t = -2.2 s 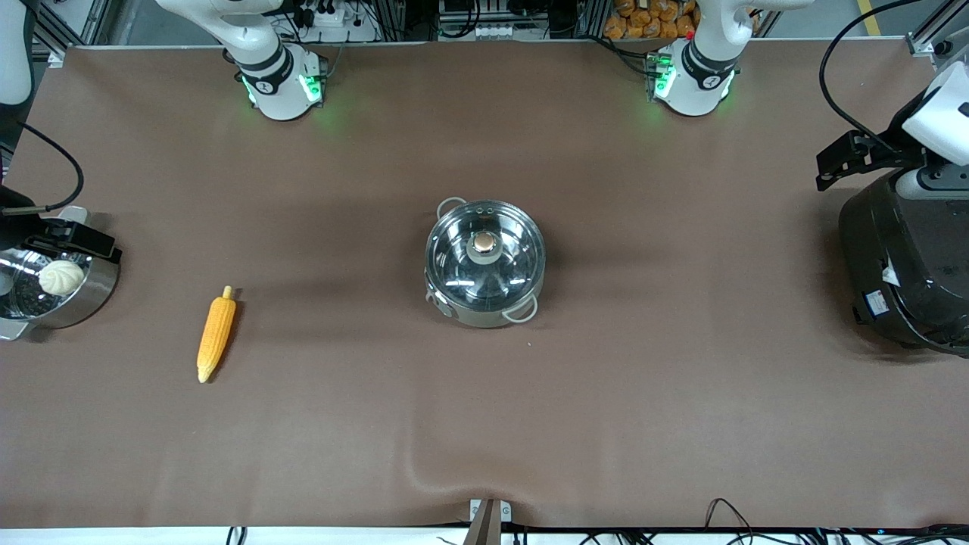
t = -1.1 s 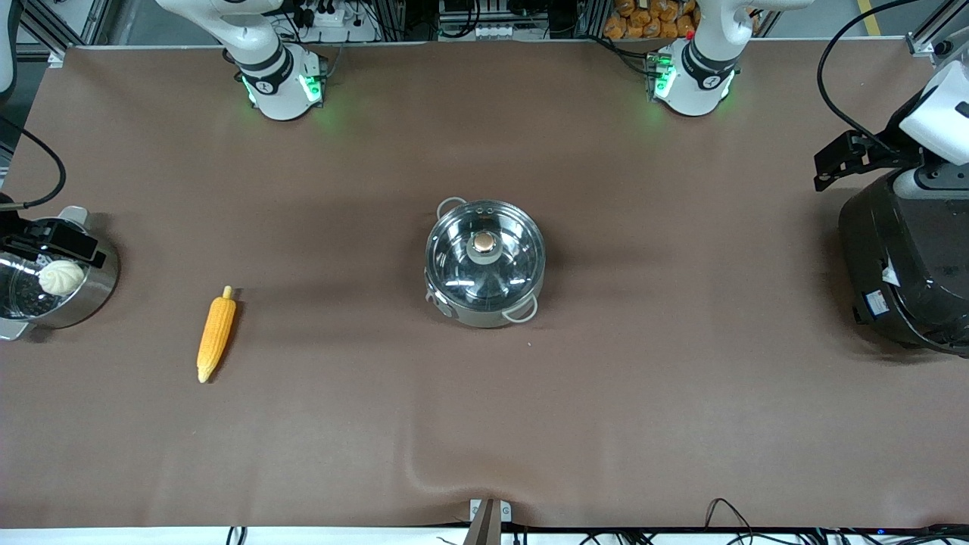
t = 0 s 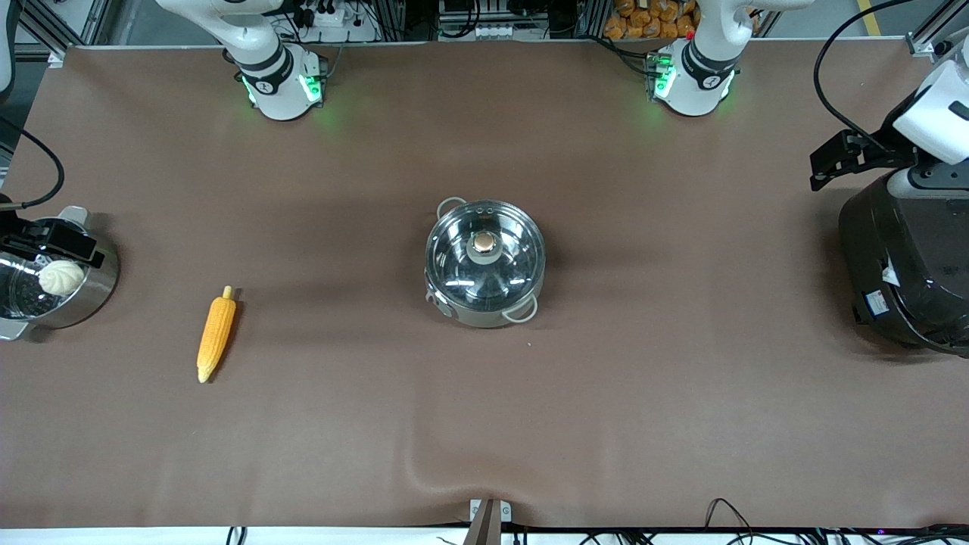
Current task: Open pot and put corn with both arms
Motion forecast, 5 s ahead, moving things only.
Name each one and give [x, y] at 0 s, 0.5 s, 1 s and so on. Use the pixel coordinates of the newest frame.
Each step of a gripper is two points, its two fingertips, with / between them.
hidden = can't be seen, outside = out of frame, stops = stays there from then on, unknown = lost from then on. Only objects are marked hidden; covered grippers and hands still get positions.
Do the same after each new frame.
yellow corn cob: [216, 333] [216, 333] [216, 333] [216, 333] [216, 333] [216, 333] [216, 333] [216, 333] [217, 336] [218, 340] [232, 347]
robot's left gripper: [815, 186]/[883, 187] [806, 189]/[873, 191] [807, 189]/[874, 190] [807, 189]/[874, 191] [798, 191]/[864, 194] [710, 207]/[770, 214] [585, 222]/[639, 225] [483, 227]/[531, 228] [460, 234]/[507, 236] [459, 241]/[504, 245] [457, 242]/[501, 247]
robot's right gripper: [39, 255]/[99, 262] [39, 255]/[99, 262] [38, 256]/[98, 262] [58, 278]/[114, 285] [108, 326]/[158, 332] [154, 338]/[198, 343] [181, 331]/[222, 334] [187, 329]/[227, 332] [204, 327]/[232, 329] [214, 333]/[229, 336] [226, 339]/[244, 342]

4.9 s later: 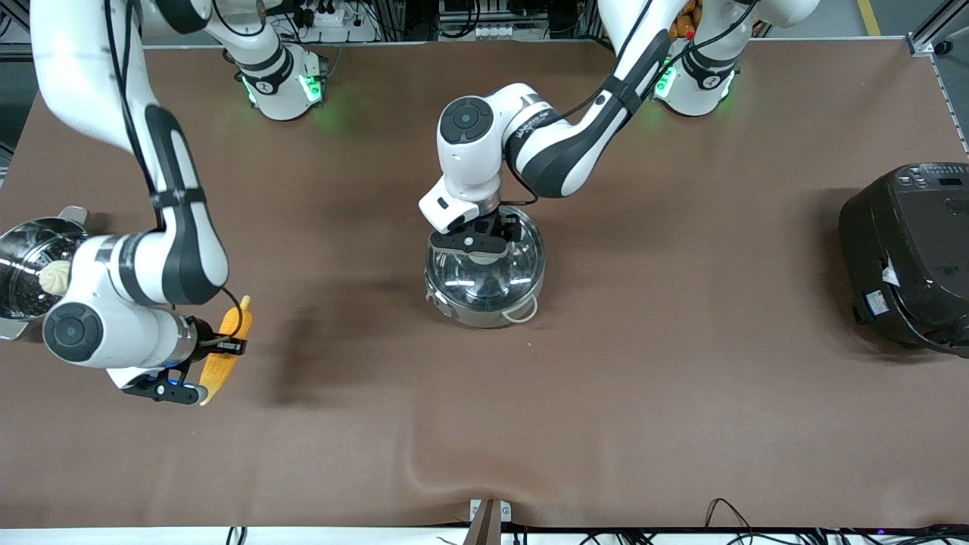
yellow corn cob: [226, 350] [249, 340] [265, 335] [278, 331] [292, 327] [333, 313] [415, 279] [462, 261] [474, 260] [486, 259] [489, 258]
glass pot lid: [484, 254] [484, 254] [485, 257] [485, 260] [486, 263] [536, 295] [621, 323] [664, 329] [665, 314] [666, 300] [661, 307]
robot's left gripper: [457, 242]/[501, 246] [457, 243]/[501, 247] [461, 246]/[496, 248] [469, 249]/[492, 250] [472, 253]/[497, 253] [526, 290]/[552, 286] [640, 344]/[663, 332] [658, 324]/[681, 313] [662, 281]/[684, 270] [662, 297]/[682, 287] [656, 310]/[676, 300]
robot's right gripper: [222, 342]/[239, 345] [247, 331]/[266, 332] [256, 327]/[275, 328] [274, 323]/[293, 323] [286, 321]/[306, 321] [332, 305]/[351, 307] [411, 268]/[429, 270] [468, 234]/[485, 235] [473, 241]/[490, 242] [476, 245]/[504, 247] [468, 245]/[513, 247]

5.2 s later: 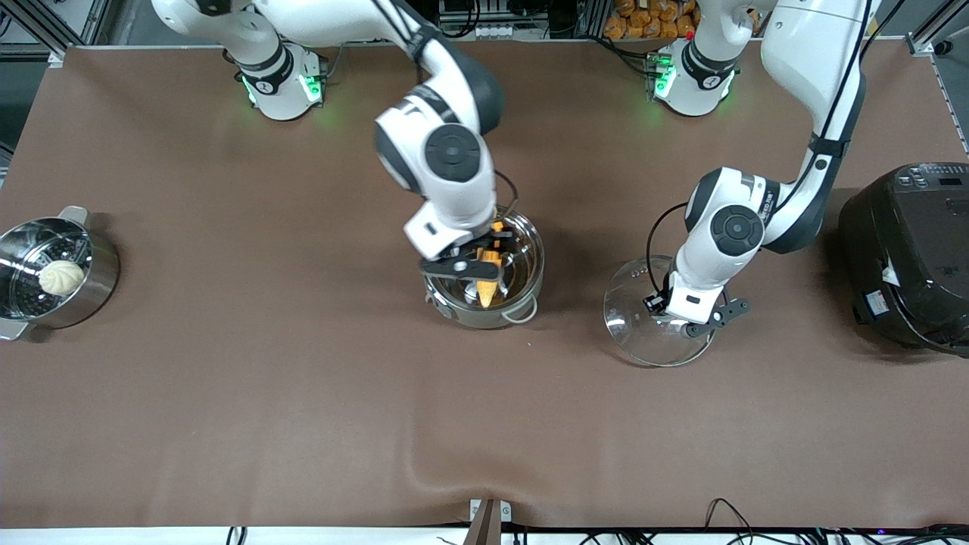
robot's left gripper: [655, 312]/[674, 303] [648, 317]/[667, 308] [645, 321]/[664, 311] [644, 320]/[662, 311] [641, 322]/[664, 311] [636, 332]/[672, 315] [673, 335]/[715, 323] [722, 277]/[776, 269] [752, 215]/[814, 213] [787, 184]/[852, 186] [796, 174]/[862, 175]
robot's right gripper: [451, 248]/[497, 253] [336, 244]/[390, 254] [79, 215]/[138, 217] [54, 216]/[114, 217] [43, 210]/[103, 212] [44, 212]/[107, 214] [54, 198]/[115, 199] [65, 181]/[124, 182] stops

